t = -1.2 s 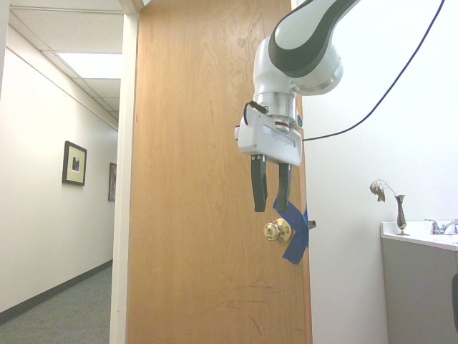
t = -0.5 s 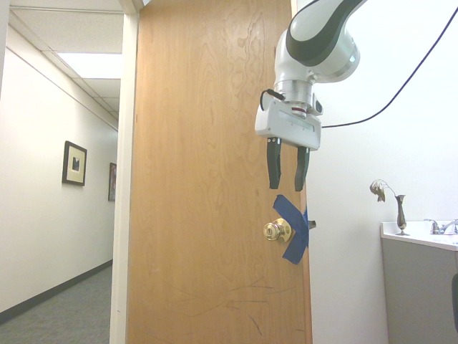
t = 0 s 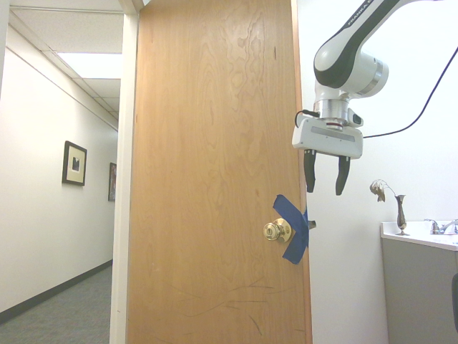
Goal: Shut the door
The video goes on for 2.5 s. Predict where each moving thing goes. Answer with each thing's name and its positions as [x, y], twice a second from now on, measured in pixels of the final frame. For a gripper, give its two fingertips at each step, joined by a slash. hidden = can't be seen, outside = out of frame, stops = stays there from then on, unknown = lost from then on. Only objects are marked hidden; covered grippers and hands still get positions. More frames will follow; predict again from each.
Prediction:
wooden door: [218, 176] [218, 176] [218, 176] [218, 176] [190, 176] [111, 173]
robot gripper: [310, 192]/[339, 195] [326, 196]/[355, 199] [333, 196]/[364, 199] [321, 202]/[349, 204] [249, 197]/[278, 203] [125, 192]/[163, 196]

